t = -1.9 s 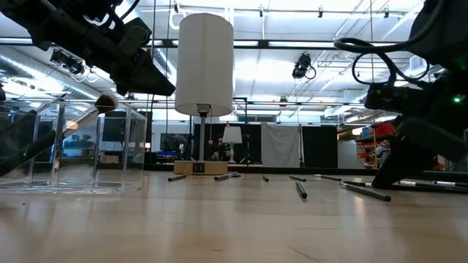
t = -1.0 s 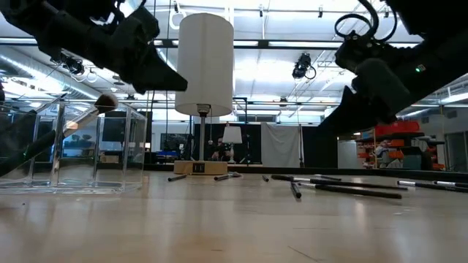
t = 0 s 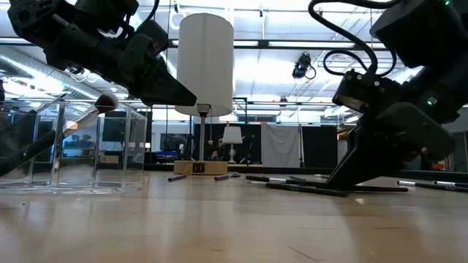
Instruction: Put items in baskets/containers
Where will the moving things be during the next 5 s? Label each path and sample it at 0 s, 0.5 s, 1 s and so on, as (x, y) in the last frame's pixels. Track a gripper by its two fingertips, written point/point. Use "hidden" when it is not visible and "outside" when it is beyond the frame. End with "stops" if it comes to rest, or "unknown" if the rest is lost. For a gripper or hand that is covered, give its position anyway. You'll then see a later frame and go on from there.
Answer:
black brow comb brush: (310, 183) (315, 181) (319, 180) (319, 180) (317, 173) (319, 169) (327, 181) stops
black flat makeup brush: (348, 188) (353, 187) (356, 187) (357, 188) (356, 181) (360, 177) (366, 188) stops
robot's right gripper: (331, 194)/(331, 193) (335, 188)/(335, 188) (334, 187)/(334, 186) (334, 186)/(334, 186) (335, 186)/(335, 186) (335, 174)/(334, 174) (340, 186)/(340, 187) stops

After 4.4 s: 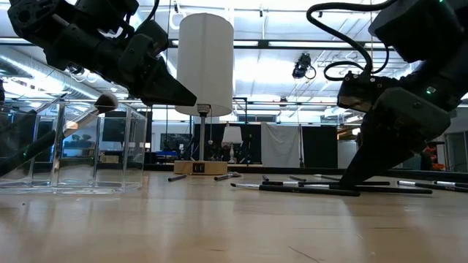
black brow comb brush: (327, 183) (325, 184) (323, 184) (321, 185) (320, 185) (319, 180) (317, 157) (316, 133) (310, 76) (309, 65) (310, 65)
robot's left gripper: (196, 102)/(196, 99) (196, 102)/(196, 99) (196, 102)/(196, 99) (196, 102)/(196, 99) (196, 103)/(196, 100) (196, 103)/(196, 100) (196, 103)/(196, 100) (199, 94)/(197, 90) (236, 38)/(227, 33) (270, 29)/(262, 35) (270, 30)/(263, 39)
robot's right gripper: (340, 185)/(340, 185) (341, 185)/(341, 185) (338, 183)/(338, 184) (326, 179)/(327, 180) (307, 191)/(307, 188) (299, 203)/(299, 202) (302, 191)/(302, 191) (288, 122)/(288, 122) (283, 50)/(283, 50) stops

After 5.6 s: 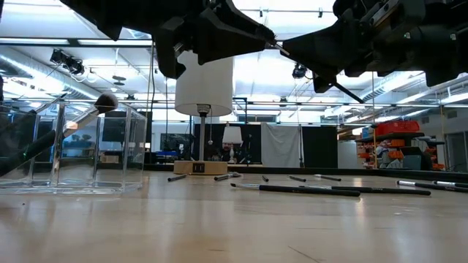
black brow comb brush: (311, 65) (312, 67) (313, 67) (313, 67) (312, 67) (304, 69) (253, 68) (160, 47) (137, 65) (113, 83) (96, 100)
robot's left gripper: (270, 34)/(265, 44) (290, 43)/(285, 55) (287, 42)/(286, 46) (285, 44)/(281, 58) (281, 53)/(279, 59) (280, 55)/(280, 56) (232, 64)/(232, 64) (123, 9)/(123, 9) (86, 30)/(86, 30) (97, 54)/(96, 54) (103, 69)/(101, 68)
robot's right gripper: (283, 50)/(283, 50) (283, 53)/(283, 54) (284, 56)/(283, 56) (283, 55)/(283, 56) (284, 56)/(283, 56) (284, 56)/(283, 57) (295, 56)/(295, 56) (302, 45)/(302, 45) stops

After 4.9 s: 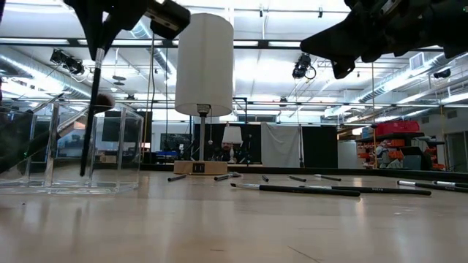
black brow comb brush: (94, 98) (106, 107) (118, 117) (112, 139) stops
black flat makeup brush: (365, 190) (365, 190) (365, 190) (365, 190) (365, 190) (365, 188) (363, 181) (361, 173) (346, 114) (325, 31) hidden
robot's left gripper: (101, 63)/(100, 63) (118, 81)/(105, 78) (146, 90)/(117, 82) (157, 70)/(132, 61) (195, 29)/(178, 18) (225, 64)/(222, 55) (223, 58)/(220, 47) (223, 58)/(219, 48) (222, 52)/(216, 42) (253, 1)/outside outside
robot's right gripper: (302, 48)/(302, 48) (302, 50)/(302, 50) (302, 49)/(302, 50) (303, 50)/(302, 51) (301, 93)/(301, 93) (335, 161)/(327, 162) (348, 209)/(345, 206) (346, 203)/(346, 203) (314, 113)/(314, 113) outside outside

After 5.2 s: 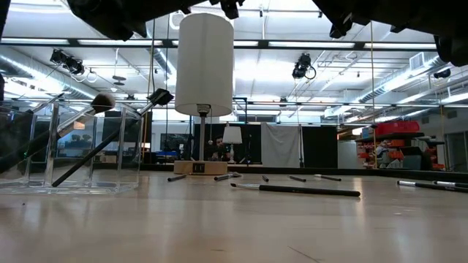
black brow comb brush: (112, 139) (112, 139) (112, 139) (112, 139) (112, 139) (112, 139) (112, 139) (109, 139) (99, 138) stops
black flat makeup brush: hidden hidden hidden (295, 1) hidden hidden (30, 25) (7, 92) (3, 115) stops
clear acrylic organizer: (63, 148) (63, 148) (63, 148) (63, 148) (63, 148) (63, 148) (63, 148) (60, 148) (51, 148) stops
robot's left gripper: outside outside outside outside outside outside outside (43, 71)/(42, 70) (44, 96)/(40, 92) (70, 58)/(59, 42) (138, 33)/(137, 26)
robot's right gripper: outside outside outside outside/(317, 4) (310, 13)/(313, 20) (307, 12)/(309, 19) (306, 18)/(309, 24) (306, 19)/(309, 25) (304, 22)/(307, 28) (303, 23)/(306, 28) (322, 29)/(326, 38)

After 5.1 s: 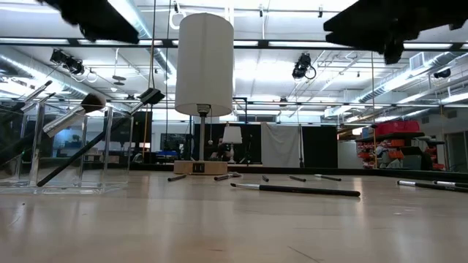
black round-tipped makeup brush: (437, 187) (437, 187) (437, 187) (433, 186) (430, 186) (420, 187) (373, 154) (331, 37) (323, 15) (318, 2) (311, 1)
robot's left gripper: (140, 43)/(139, 36) (167, 58)/(168, 48) (182, 77)/(185, 69) (186, 80)/(189, 73) (186, 80)/(189, 73) (187, 78)/(190, 71) (190, 72)/(191, 64) (234, 38)/(233, 28) outside outside outside
robot's right gripper: (324, 29)/(326, 40) (384, 142)/(389, 146) (404, 174)/(413, 171) (411, 192)/(413, 191) (403, 189)/(403, 189) (384, 181)/(385, 181) (341, 145)/(341, 145) (308, 18)/(308, 18) outside outside outside

